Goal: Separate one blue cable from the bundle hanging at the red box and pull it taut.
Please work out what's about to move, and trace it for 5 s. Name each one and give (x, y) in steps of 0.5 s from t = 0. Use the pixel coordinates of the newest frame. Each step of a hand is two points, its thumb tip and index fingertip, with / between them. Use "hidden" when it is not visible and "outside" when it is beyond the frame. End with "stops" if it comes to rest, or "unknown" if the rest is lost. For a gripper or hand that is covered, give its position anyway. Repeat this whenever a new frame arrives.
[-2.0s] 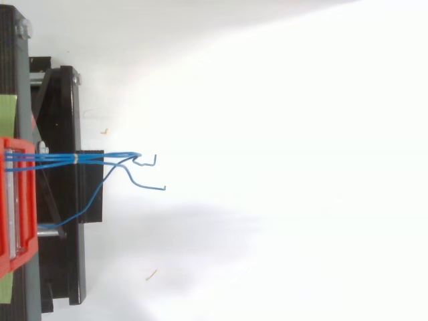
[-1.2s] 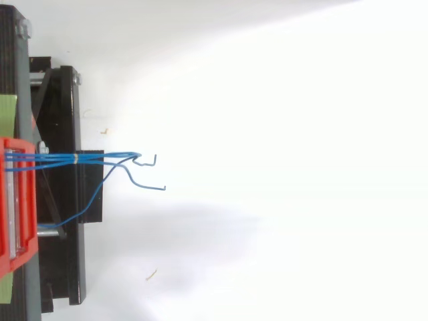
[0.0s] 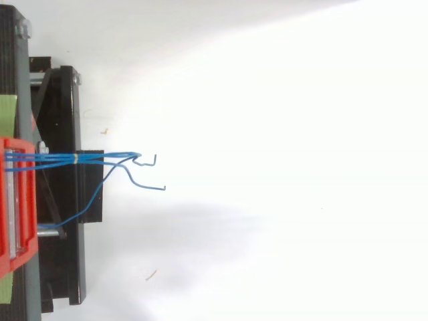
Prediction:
robot hand: outside (427, 181)/(369, 108) (390, 185)/(323, 120) (327, 193)/(247, 141) (261, 195)/(181, 151) (227, 154)/(158, 108) (183, 148)/(128, 108) (165, 152)/(110, 112) (163, 162)/(107, 122) (163, 170)/(106, 129) (140, 185)/(85, 148)

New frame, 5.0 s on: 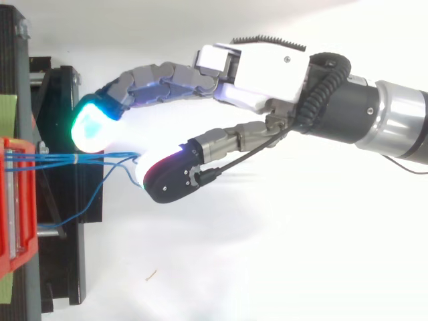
blue cable: (90, 162) (95, 176) (103, 181) (112, 181) (113, 173) (113, 163) (112, 153) (112, 156) (112, 163) (112, 169) (113, 174)
blue cable: (92, 158) (98, 172) (104, 177) (112, 178) (114, 170) (114, 159) (114, 149) (115, 152) (115, 158) (115, 164) (117, 169)
long blue cable: (118, 159) (124, 173) (133, 177) (143, 177) (144, 168) (144, 156) (144, 145) (145, 148) (145, 154) (145, 160) (147, 167)
robot hand: (140, 185)/(85, 148) (147, 213)/(84, 187) (150, 211)/(91, 194) (147, 206)/(101, 197) (144, 191)/(107, 188) (141, 173)/(112, 176) (138, 155)/(117, 164) (139, 161)/(119, 166) (141, 173)/(121, 172) (144, 185)/(123, 177) (146, 194)/(124, 184)

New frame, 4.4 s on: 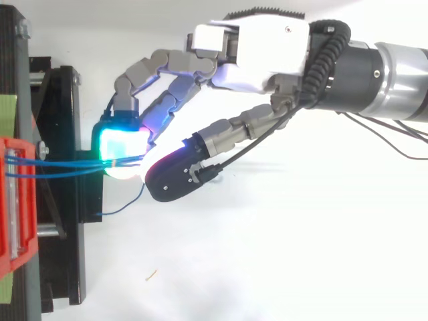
blue cable: (112, 168) (113, 173) (113, 178) (116, 181) (116, 183) (118, 184) (119, 184) (119, 184) (118, 184) (116, 185) (114, 186)
blue cable: (115, 163) (117, 168) (118, 173) (123, 175) (131, 176) stops
long blue cable: (145, 159) (147, 165) (148, 171) (151, 174) (156, 172) stops
robot hand: (143, 183)/(122, 176) (146, 192)/(124, 183) (149, 202)/(126, 189) (151, 209)/(127, 192) (156, 216)/(129, 193) (158, 218)/(129, 193) (148, 204)/(130, 192) (150, 208)/(130, 192) (155, 214)/(131, 192) (158, 217)/(132, 192) (159, 218)/(133, 192)

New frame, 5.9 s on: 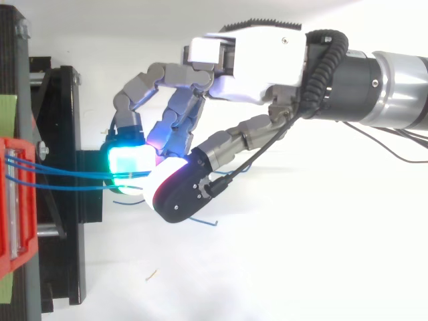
blue cable: (115, 188) (115, 187) (114, 188) (116, 187) (120, 186) (120, 187) (117, 189) (116, 190) (113, 195) (103, 199) (89, 201)
blue cable: (128, 177) (128, 175) (128, 176) (126, 175) (122, 172) (122, 173) (121, 173) (120, 175) (120, 177) (118, 178) (115, 178)
long blue cable: (155, 173) (154, 172) (157, 172) (158, 172) (157, 172) (155, 171) (152, 172) (151, 173) (156, 175) (154, 176) (147, 176)
robot hand: (150, 205)/(134, 193) (151, 209)/(136, 192) (159, 217)/(138, 192) (156, 211)/(142, 192) (145, 195)/(147, 192) (144, 194)/(147, 191) (152, 206)/(146, 191) (157, 214)/(146, 192) (165, 225)/(146, 195) (161, 221)/(145, 196) (149, 207)/(143, 195)

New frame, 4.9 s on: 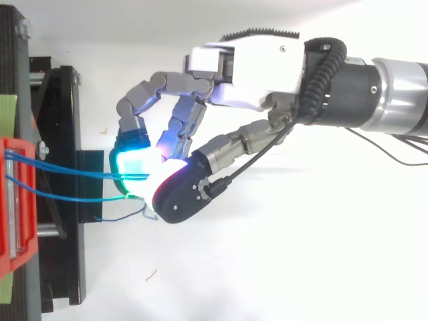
blue cable: (115, 178) (115, 179) (114, 179) (113, 180) (112, 180) (111, 181) (110, 182) (110, 184) (110, 186) stops
long blue cable: (147, 176) (147, 177) (146, 176) (147, 179) (146, 180) (145, 181) (143, 182) (142, 184) (141, 187) stops
robot hand: (149, 207)/(143, 195) (148, 209)/(143, 196) (143, 201)/(142, 196) (144, 200)/(142, 198) (144, 201)/(141, 199) (143, 201)/(141, 199) (141, 202)/(140, 200) (145, 207)/(139, 200) (150, 215)/(137, 202) (153, 218)/(135, 202) (148, 215)/(135, 204)

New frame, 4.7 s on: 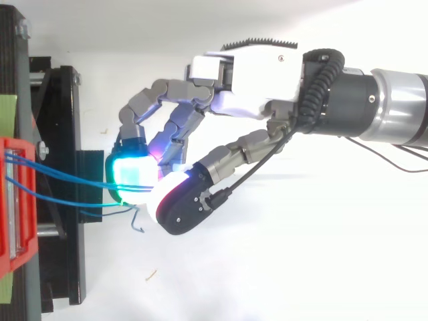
blue cable: (110, 187) (108, 189) (108, 186) (108, 184) (107, 189) (107, 191) (106, 186) (105, 185) (104, 185) (103, 185) (102, 191)
long blue cable: (142, 187) (137, 189) (138, 184) (139, 179) (140, 183) (140, 184) (138, 179) (137, 176) (136, 172) (133, 167) (132, 173)
robot hand: (153, 217)/(135, 202) (145, 214)/(135, 205) (143, 211)/(134, 200) (141, 207)/(133, 195) (150, 217)/(132, 198) (151, 219)/(132, 200) (141, 209)/(132, 195) (138, 205)/(130, 195) (135, 201)/(127, 195) (132, 194)/(122, 193) (137, 201)/(124, 199)

